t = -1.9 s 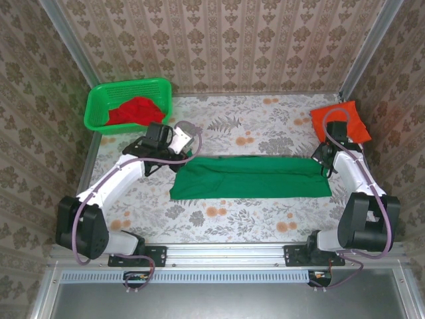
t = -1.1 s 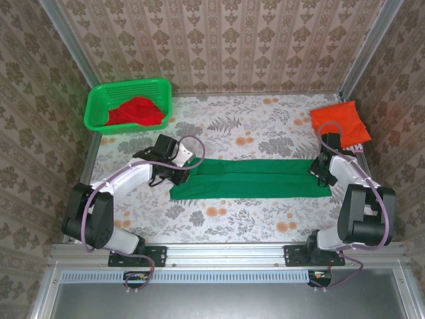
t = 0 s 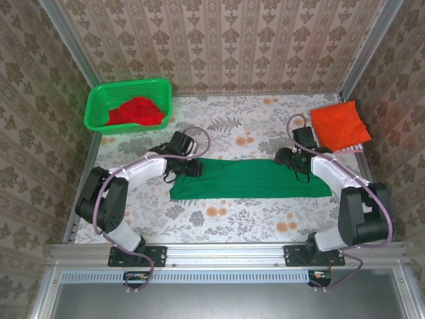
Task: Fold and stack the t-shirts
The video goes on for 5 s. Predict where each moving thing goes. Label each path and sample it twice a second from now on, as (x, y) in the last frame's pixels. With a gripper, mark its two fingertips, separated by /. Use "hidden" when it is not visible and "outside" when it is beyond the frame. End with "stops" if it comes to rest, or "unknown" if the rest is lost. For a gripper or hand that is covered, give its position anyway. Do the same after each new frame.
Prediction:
green t-shirt: (250, 178) (249, 178) (248, 178) (248, 177) (247, 174) (248, 170) (249, 165) (252, 164) (255, 161) (268, 158) (272, 157)
robot's left gripper: (190, 169)/(199, 171) (182, 182)/(188, 182) (167, 177)/(189, 173) (193, 176)/(201, 174) (198, 146)/(205, 143) (210, 123)/(219, 121) (204, 120)/(222, 117) (191, 144)/(212, 146) (184, 148)/(206, 151) (205, 148)/(224, 157) (278, 162)/(285, 183)
robot's right gripper: (279, 159)/(295, 165) (288, 155)/(302, 161) (287, 155)/(302, 161) (275, 160)/(287, 164) (281, 169)/(293, 174) (278, 176)/(288, 180) (272, 156)/(294, 161) (232, 133)/(246, 133) (215, 132)/(226, 134) (244, 119)/(256, 124) (263, 118)/(276, 126)

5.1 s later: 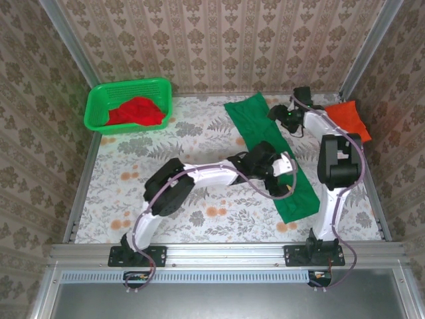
green t-shirt: (272, 158) (271, 158) (249, 159) (242, 159) (239, 158) stops
robot's left gripper: (286, 168)/(291, 189) (283, 183)/(284, 197) (250, 184)/(253, 198) (243, 184)/(246, 198) (238, 172)/(247, 191) (221, 172)/(235, 188) (199, 175)/(218, 187) (188, 183)/(209, 191) (168, 167)/(189, 166) (164, 166)/(185, 165) (165, 167)/(186, 167)
robot's right gripper: (271, 117)/(283, 125) (283, 119)/(294, 129) (250, 122)/(263, 128) (240, 121)/(252, 126) (236, 121)/(248, 126) (252, 121)/(265, 126) (256, 125)/(269, 131) (258, 137)/(272, 141) (226, 195)/(234, 176) (231, 220)/(231, 206) (232, 212)/(232, 211)

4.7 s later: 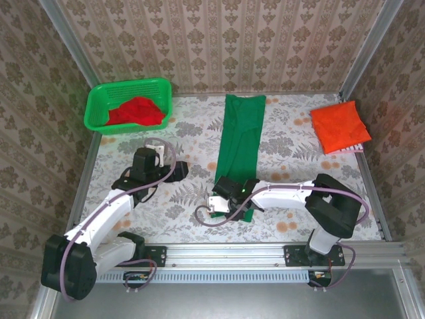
green t-shirt: (239, 158) (241, 153) (242, 148) (243, 144) (243, 142) (242, 141) stops
robot's left gripper: (163, 167)/(184, 166) (178, 165)/(198, 172) (189, 163)/(205, 178) stops
robot's right gripper: (229, 212)/(229, 209) (238, 211)/(238, 211) (244, 177)/(244, 177) (241, 151)/(241, 151) (241, 153)/(241, 152) (242, 150)/(242, 150) (242, 147)/(242, 147) (241, 140)/(241, 140) (241, 144)/(241, 141) (241, 147)/(247, 127) (252, 141)/(260, 123)

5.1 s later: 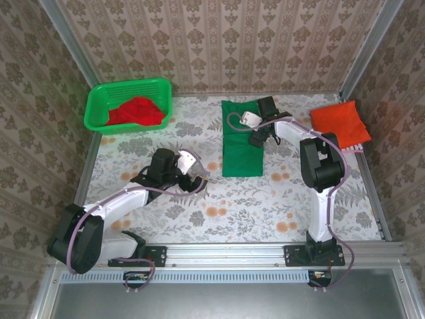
green t-shirt: (242, 138) (242, 138) (242, 138) (242, 138) (243, 146) (246, 158) (247, 161) stops
robot's left gripper: (190, 163)/(206, 179) (190, 163)/(206, 178) (189, 160)/(204, 176) (188, 162)/(203, 177) (185, 159)/(204, 165) (210, 149)/(222, 144) (220, 147)/(226, 144) (225, 144)/(227, 143) (228, 146)/(228, 146) (227, 159)/(228, 159) (227, 162)/(227, 162)
robot's right gripper: (254, 140)/(262, 122) (245, 149)/(252, 130) (236, 176)/(238, 161) (239, 174)/(240, 167) (243, 178)/(243, 177) (246, 189)/(246, 189) (248, 191)/(248, 190) (249, 192)/(249, 192) (251, 190)/(251, 190) (250, 173)/(250, 172) (247, 155)/(247, 155)

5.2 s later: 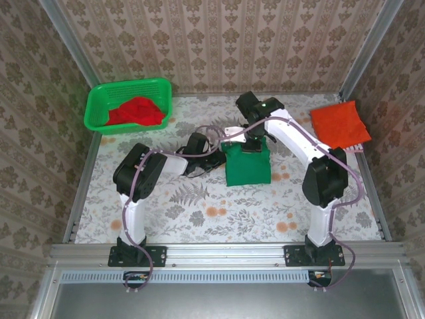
robot's left gripper: (227, 162)/(227, 162) (227, 161)/(227, 161) (227, 161)/(227, 161) (226, 161)/(226, 161) (222, 165)/(224, 163) (208, 164)/(221, 157) (214, 157)/(227, 153) (218, 157)/(225, 155) (224, 157)/(227, 156) (226, 157)/(228, 156) (224, 156)/(233, 153)
robot's right gripper: (245, 149)/(245, 149) (241, 145)/(241, 145) (241, 146)/(241, 146) (240, 148)/(240, 135) (239, 136)/(250, 117) (254, 134)/(274, 131) (257, 144)/(274, 147) (256, 145)/(271, 150) (250, 152)/(263, 157) (246, 152)/(256, 157) (249, 155)/(250, 155)

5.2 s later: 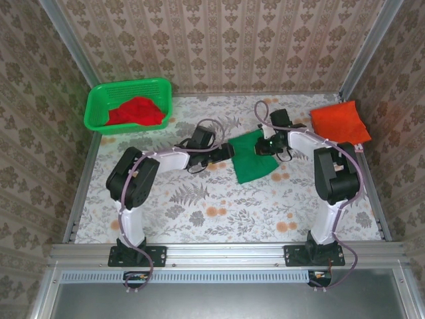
green t-shirt: (253, 156) (286, 146) (317, 127) (328, 115) (333, 121) (335, 122) (337, 123) (338, 124) (338, 125) (335, 127) (332, 128)
folded orange t-shirt: (339, 126) (339, 126) (339, 126) (339, 126) (339, 126) (339, 126) (339, 127) (339, 127) (337, 128) (333, 130) (328, 133)
robot's left gripper: (215, 159)/(232, 153) (215, 154)/(233, 155) (226, 149)/(243, 156) stops
robot's right gripper: (258, 151)/(258, 151) (290, 139)/(291, 138) (316, 117)/(317, 117) (331, 104)/(332, 104) (335, 112)/(336, 112) (335, 117)/(353, 109) (327, 104)/(347, 94) (330, 114)/(350, 111) (330, 118)/(352, 119) (325, 120)/(345, 124) (318, 121)/(337, 127)

